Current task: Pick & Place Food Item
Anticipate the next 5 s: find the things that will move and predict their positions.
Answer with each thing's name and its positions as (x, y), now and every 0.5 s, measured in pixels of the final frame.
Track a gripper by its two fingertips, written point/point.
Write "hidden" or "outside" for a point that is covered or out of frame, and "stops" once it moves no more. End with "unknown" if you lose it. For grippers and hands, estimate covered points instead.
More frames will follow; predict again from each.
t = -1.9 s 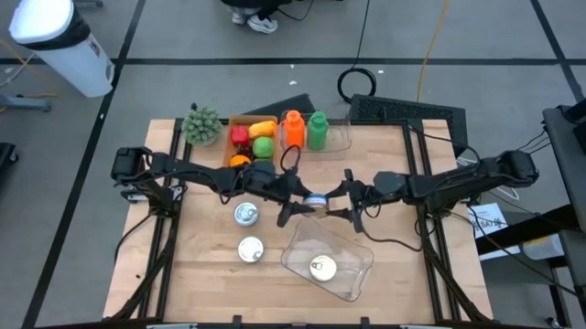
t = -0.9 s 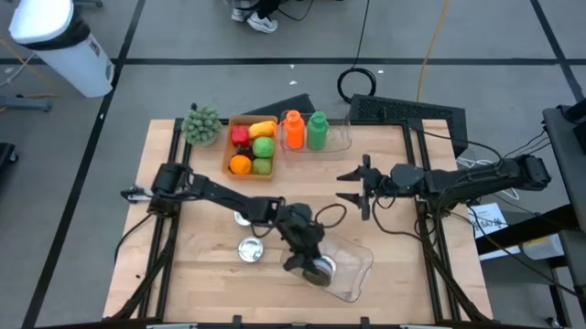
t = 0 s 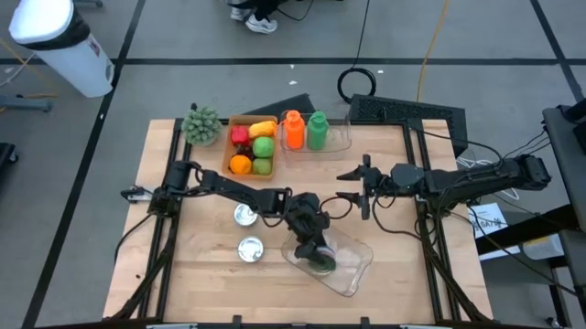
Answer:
gold-lidded can with blue label: (321, 262) (321, 254) (322, 245) stops
silver can with teal label: (246, 214) (246, 214) (246, 214) (246, 214) (246, 214) (246, 214) (246, 213) (246, 212) (250, 215) (259, 220) (250, 211)
clear plastic tray: (327, 255) (329, 249) (329, 242) stops
robot's left gripper: (327, 250)/(324, 264) (329, 238)/(328, 247) (334, 226)/(332, 236) (316, 210)/(313, 226) (261, 209)/(270, 218) (224, 204)/(238, 210) (217, 204)/(232, 210) (206, 211)/(222, 216) (237, 214)/(250, 220) (235, 210)/(248, 217) (216, 208)/(230, 213)

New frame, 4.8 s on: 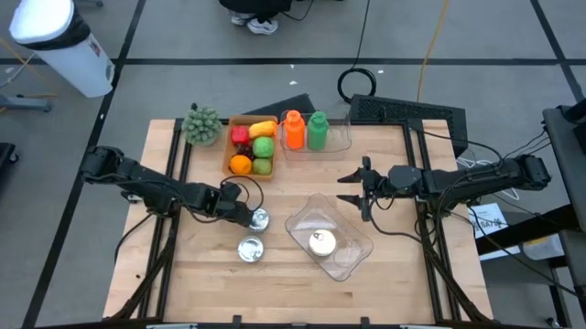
silver can with teal label: (257, 219) (240, 203) (233, 205) (234, 209) (238, 207) (239, 205) (241, 201) (245, 195) (249, 190) hidden hidden
robot's left gripper: (230, 208)/(243, 215) (214, 205)/(228, 210) (202, 203)/(217, 207) (223, 205)/(238, 206) (224, 201)/(240, 201) (223, 200)/(239, 201) (226, 192)/(242, 192) (228, 194)/(244, 196) (241, 181)/(246, 198) (228, 176)/(230, 192) (230, 188)/(230, 200)

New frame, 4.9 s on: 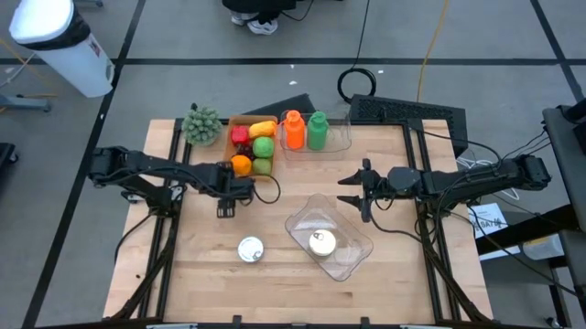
silver can with teal label: hidden hidden (301, 185) (307, 192) (311, 192) (320, 220) (323, 240) stops
robot's left gripper: (229, 184)/(230, 199) (257, 184)/(259, 193) (302, 184)/(302, 195) (306, 188)/(306, 199) (306, 185)/(307, 202) (277, 153)/(286, 178) (281, 159)/(290, 181) stops
robot's right gripper: (336, 196)/(337, 183) (336, 196)/(337, 183) (326, 197)/(327, 184) (314, 202)/(315, 181) (314, 196)/(314, 187) (322, 215)/(321, 209) (327, 240)/(326, 234) (328, 243)/(327, 233) (329, 239)/(327, 226) (337, 261)/(329, 249) (338, 259)/(338, 259)

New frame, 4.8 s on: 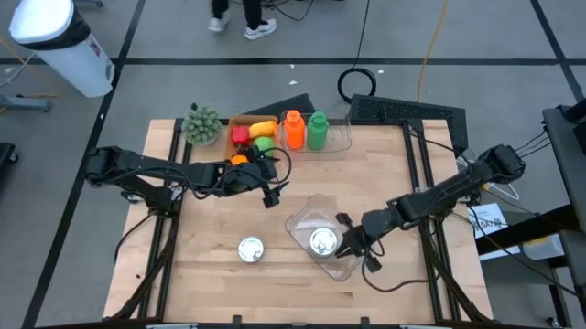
silver can with teal label: (323, 242) (319, 241) (314, 239) (308, 232) (301, 223) stops
clear plastic tray: (329, 238) (325, 236) (321, 233) stops
robot's left gripper: (281, 160)/(289, 182) (281, 160)/(290, 181) (281, 160)/(290, 181) (281, 160)/(290, 181) (281, 162)/(290, 182) (249, 205)/(257, 222) (232, 221)/(245, 234) (231, 224)/(245, 240) (229, 222)/(243, 237) (218, 212)/(235, 226) (224, 216)/(237, 228)
robot's right gripper: (336, 258)/(335, 257) (335, 259)/(335, 259) (327, 242)/(327, 242) (322, 252)/(322, 252) (313, 230)/(313, 230) (329, 222)/(329, 221) (332, 227)/(328, 210) (335, 226)/(331, 205) stops

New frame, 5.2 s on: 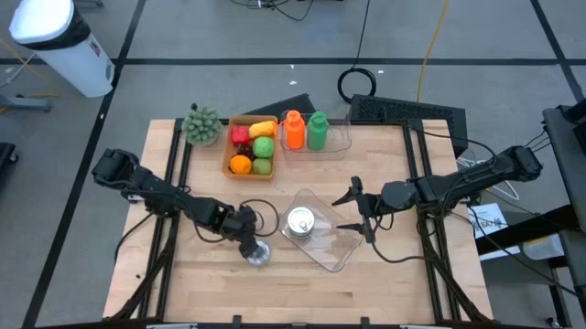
silver pull-tab can: (257, 253) (253, 245) (249, 235) (251, 225) (251, 223) (249, 216) (247, 207) (245, 198) (249, 189) (268, 193) (298, 209)
robot's left gripper: (242, 231)/(251, 243) (240, 231)/(246, 241) (229, 224)/(234, 230) (235, 222)/(238, 225) (242, 222)/(256, 229) (238, 217)/(256, 221) (241, 195)/(258, 198) (238, 196)/(254, 199) (244, 195)/(251, 199) (270, 182)/(274, 190) (302, 208)/(302, 219)

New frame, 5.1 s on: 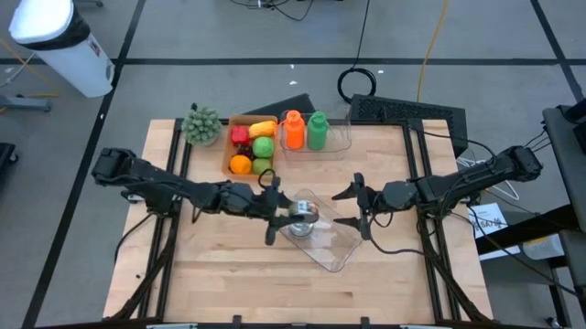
silver can with teal label: (300, 221) (300, 221) (300, 221) (300, 221) (300, 221) (300, 221) (299, 223) (296, 227) (294, 231) stops
silver pull-tab can: (304, 212) (305, 213) (303, 211) (303, 211) (316, 224) (328, 242) (325, 243) (323, 244) stops
robot's left gripper: (305, 210)/(304, 220) (305, 211)/(305, 221) (304, 209)/(304, 218) (304, 208)/(304, 218) (296, 202)/(294, 221) (292, 199)/(290, 219) (292, 200)/(290, 219) (289, 199)/(287, 219) (233, 175)/(234, 195) stops
robot's right gripper: (333, 219)/(332, 200) (329, 217)/(327, 197) (315, 221)/(310, 202) (305, 218)/(304, 203) (320, 226)/(317, 216) (333, 248)/(328, 241) (328, 244)/(321, 232) (327, 239)/(325, 234) (373, 197)/(372, 191) (375, 185)/(376, 180) (368, 180)/(369, 176)

